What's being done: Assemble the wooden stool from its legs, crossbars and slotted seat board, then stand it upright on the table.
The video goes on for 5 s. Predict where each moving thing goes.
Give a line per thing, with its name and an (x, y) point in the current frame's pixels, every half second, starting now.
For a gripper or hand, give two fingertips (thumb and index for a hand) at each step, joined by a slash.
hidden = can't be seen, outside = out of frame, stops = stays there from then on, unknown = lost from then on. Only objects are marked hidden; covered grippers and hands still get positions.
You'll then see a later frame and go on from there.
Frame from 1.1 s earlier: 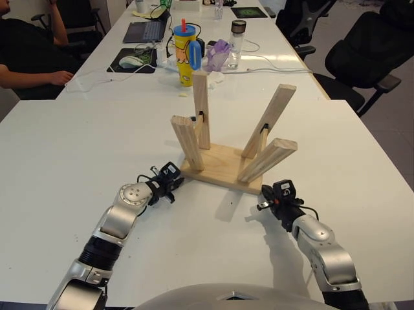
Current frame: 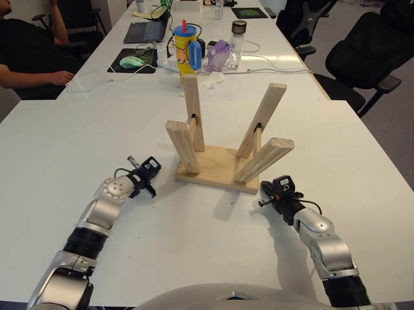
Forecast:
wooden stool: (223, 145) (224, 152) (222, 150) (217, 143) (208, 143) (203, 144) (200, 141) (201, 138) (201, 138) (201, 131) (181, 110)
left gripper: (159, 169)/(156, 167) (170, 186)/(167, 184) (175, 190)/(173, 188) (176, 186)/(174, 184) (202, 205)/(200, 202) (201, 212)/(197, 203) (190, 198)/(182, 186) (194, 193)/(184, 181) (205, 192)/(191, 177) (206, 172)/(192, 161) (171, 121)/(160, 120)
right gripper: (261, 183)/(264, 181) (262, 189)/(265, 187) (266, 184)/(269, 181) (271, 170)/(274, 168) (245, 172)/(248, 170) (221, 180)/(227, 175) (211, 181)/(221, 173) (213, 185)/(229, 174) (218, 189)/(235, 179) (230, 180)/(248, 175) (239, 170)/(258, 170)

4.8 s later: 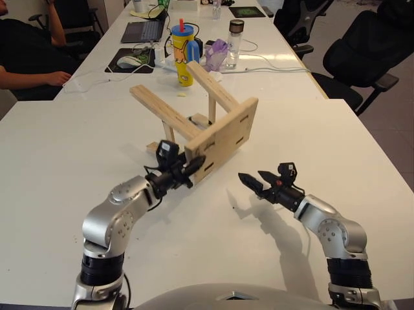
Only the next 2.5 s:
wooden stool: (201, 125) (150, 87) (134, 90) stops
left gripper: (205, 156)/(191, 150) (119, 68)/(113, 75) (92, 65)/(91, 74) (124, 93)/(120, 95) (156, 120)/(149, 117) (182, 142)/(171, 134)
right gripper: (238, 173)/(257, 171) (240, 167)/(259, 168) (236, 167)/(255, 169) (235, 165)/(253, 165) (234, 162)/(252, 161) (234, 160)/(251, 158)
human hand on the right: (67, 73)/(71, 76) (66, 73)/(71, 76) (67, 73)/(71, 76) (83, 65)/(88, 66) (99, 57)/(105, 55) (113, 50)/(119, 46)

